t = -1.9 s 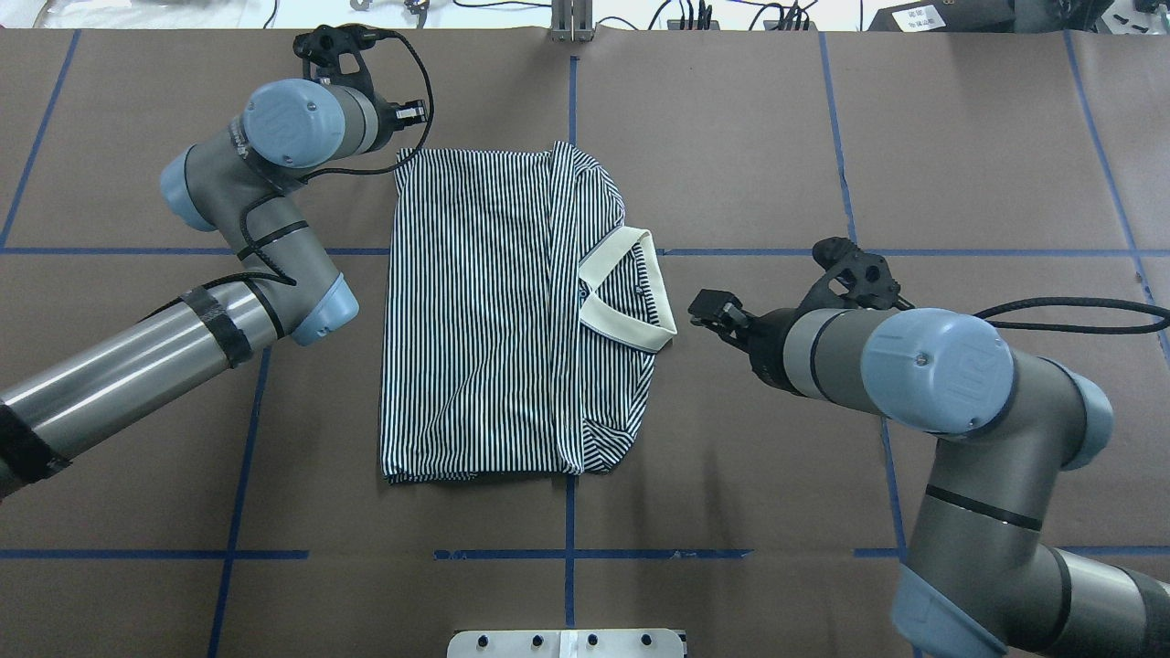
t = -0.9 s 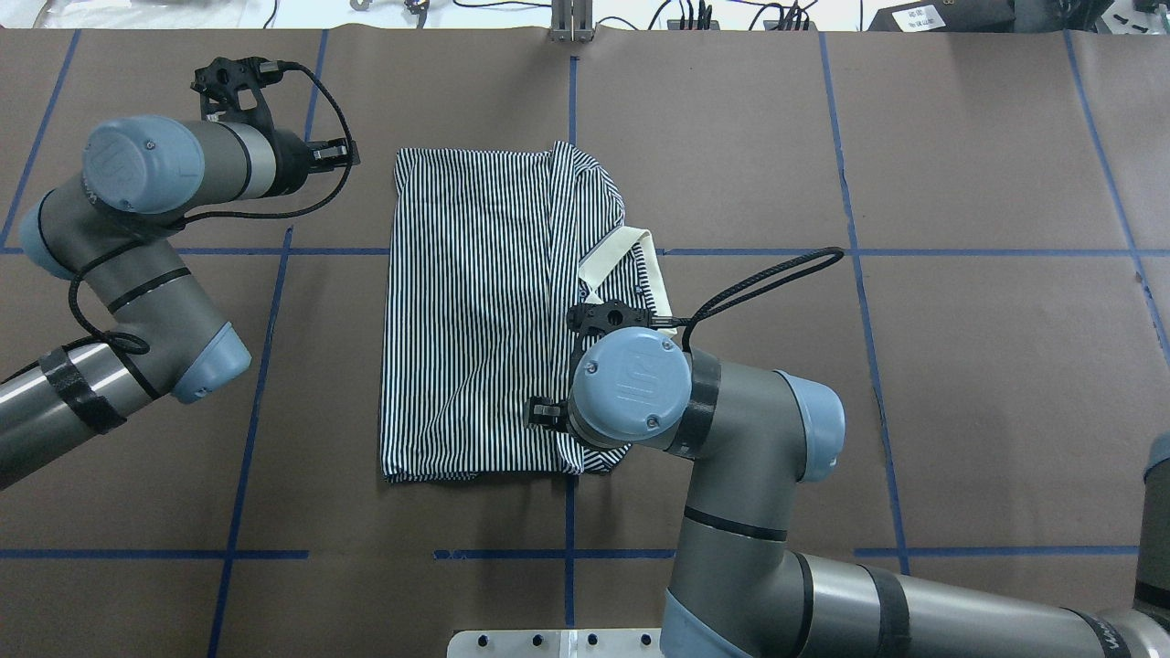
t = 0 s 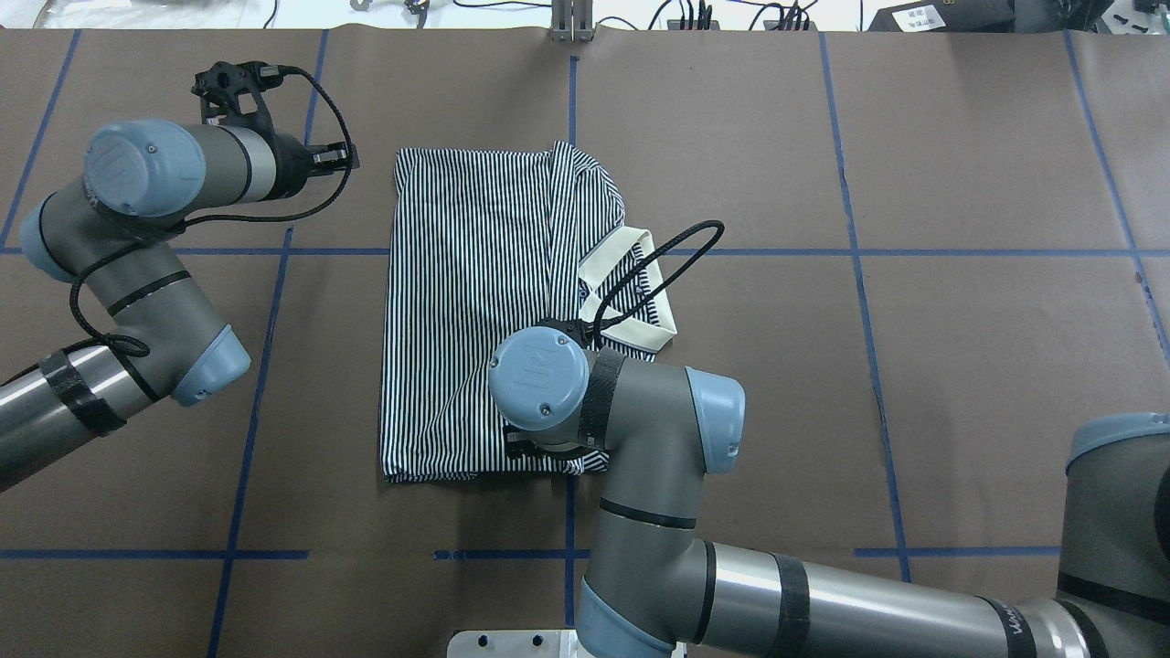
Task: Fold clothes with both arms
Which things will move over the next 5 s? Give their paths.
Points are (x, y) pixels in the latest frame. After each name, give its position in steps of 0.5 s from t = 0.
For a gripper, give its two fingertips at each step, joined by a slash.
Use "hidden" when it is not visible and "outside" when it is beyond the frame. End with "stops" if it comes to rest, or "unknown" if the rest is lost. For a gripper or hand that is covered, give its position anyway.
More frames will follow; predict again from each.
robot's right gripper: (543, 450)/(612, 438) (574, 461)/(641, 444) (645, 438)/(711, 416) (632, 401)/(701, 380) (572, 377)/(639, 362) (558, 392)/(624, 377) (557, 396)/(622, 380) (587, 382)/(652, 368) (655, 370)/(719, 352) (616, 342)/(682, 325) (550, 319)/(617, 308)

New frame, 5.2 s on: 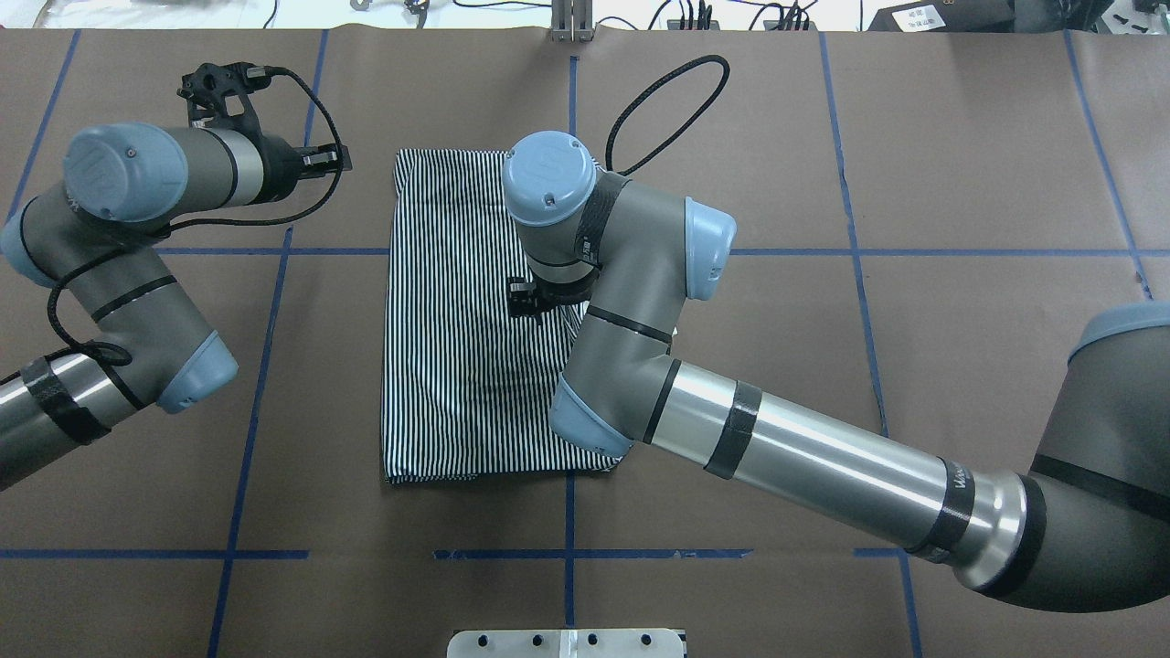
robot's right gripper: (543, 319)/(609, 309) (552, 325)/(615, 315) (580, 314)/(643, 302) (650, 283)/(711, 268) (622, 285)/(688, 277) (585, 370)/(651, 390) (583, 407)/(624, 436) (597, 410)/(636, 440) (602, 414)/(639, 443) (600, 420)/(633, 446) (615, 438)/(616, 439)

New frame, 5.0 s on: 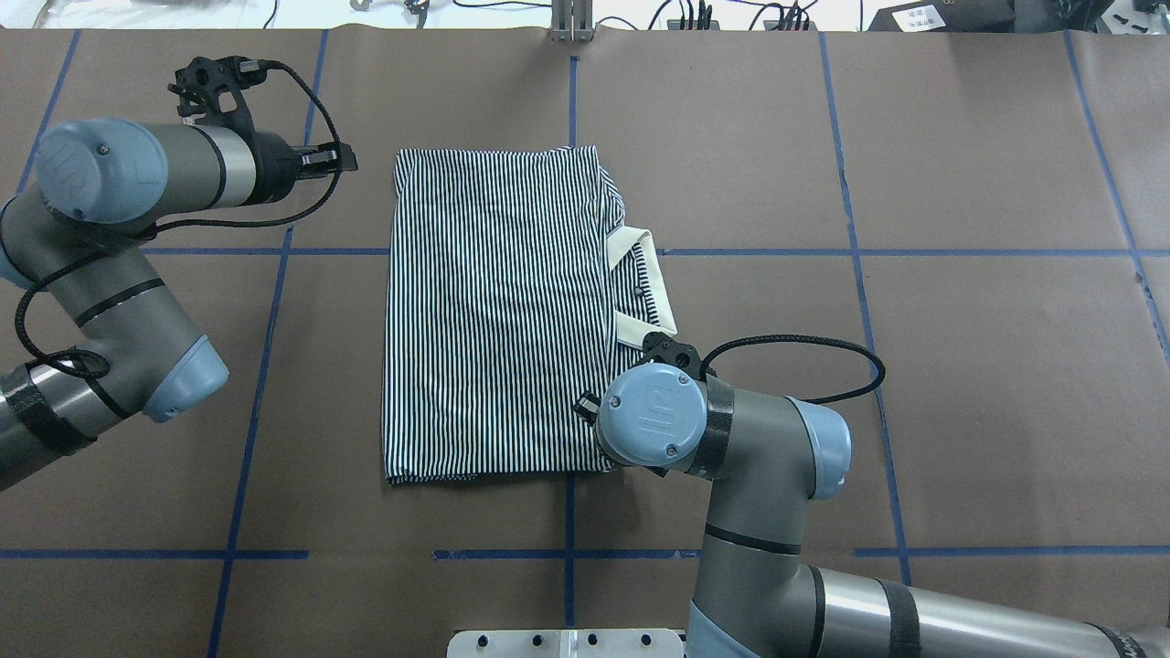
striped shirt with white collar: (514, 314) (514, 318) (519, 331) (521, 333) (521, 334) (521, 334) (521, 334) (521, 334) (524, 326) (529, 310) (530, 288)
robot's left gripper: (322, 167)/(354, 161) (350, 192)/(381, 181) (393, 345)/(426, 329) (387, 465)/(421, 449) (380, 488)/(413, 472) (379, 487)/(412, 472) (376, 494)/(407, 480) (392, 490)/(395, 489) (406, 487)/(407, 487) (414, 400)/(415, 399) (406, 292)/(407, 291)
robot's right gripper: (615, 438)/(616, 439) (614, 443)/(615, 443) (617, 459)/(619, 460) (617, 464)/(618, 465) (617, 464)/(618, 465) (623, 465)/(624, 466) (623, 465)/(624, 466) (622, 465)/(623, 466) (624, 462)/(625, 463) (639, 393)/(640, 394) (613, 287)/(614, 288)

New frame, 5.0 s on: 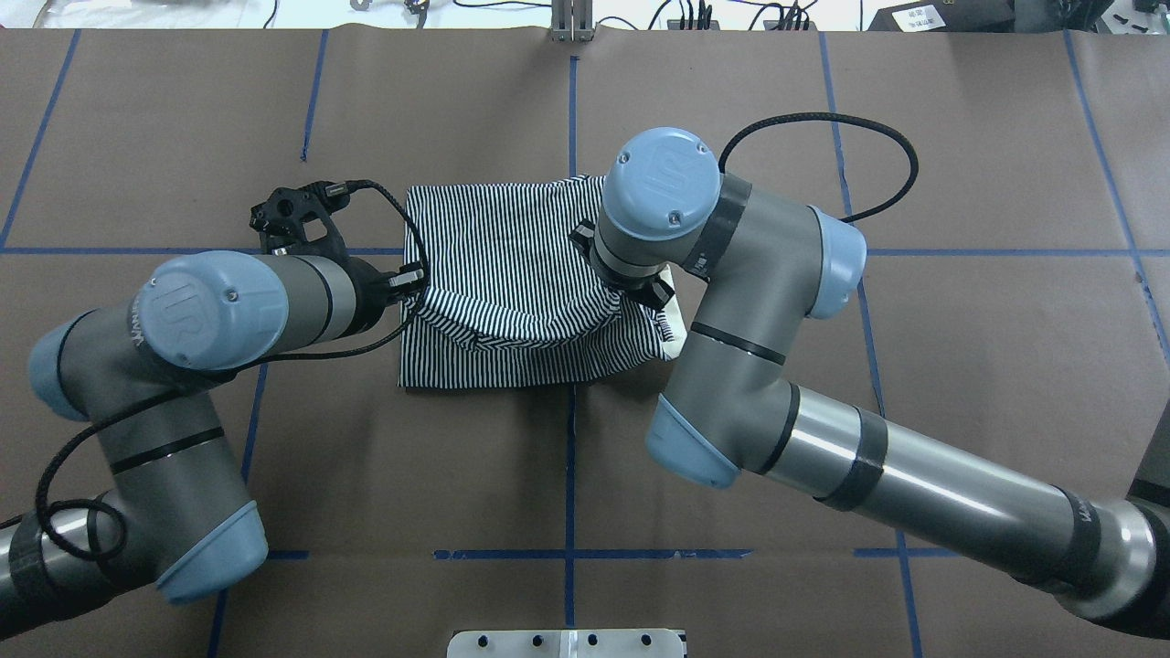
striped shirt with white collar: (530, 287) (527, 273) (525, 258) stops
robot's left gripper: (406, 287)/(407, 287) (404, 215)/(405, 215) (400, 191)/(401, 191) (383, 174)/(407, 167) (420, 176)/(435, 172) (463, 230)/(463, 230) (472, 237)/(472, 237) (463, 183)/(464, 183) (437, 104)/(438, 104) (380, 65)/(380, 65) (358, 77)/(359, 77)
robot's right gripper: (612, 283)/(613, 284) (605, 223)/(607, 224) (600, 197)/(602, 198) (610, 155)/(637, 175) (582, 155)/(635, 195) (579, 231)/(605, 248) (597, 251)/(597, 251) (597, 236)/(597, 236) (590, 218)/(590, 218) (577, 223)/(577, 223) (587, 212)/(587, 212)

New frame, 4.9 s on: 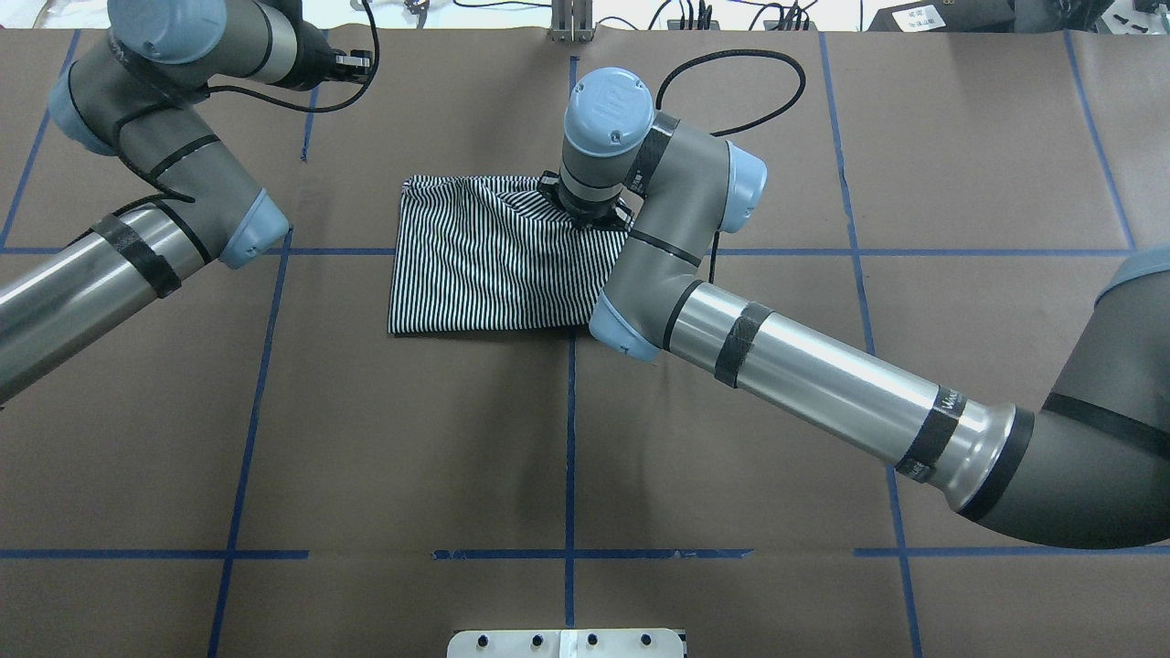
robot's left gripper: (361, 76)/(362, 76) (345, 85)/(346, 85) (312, 99)/(312, 99) (188, 77)/(188, 77) (15, 36)/(15, 36) outside outside outside outside outside outside
robot's right gripper: (580, 221)/(580, 221) (625, 151)/(625, 151) (678, 102)/(678, 102) (861, 95)/(861, 95) (1108, 91)/(1109, 91) outside outside outside outside outside outside

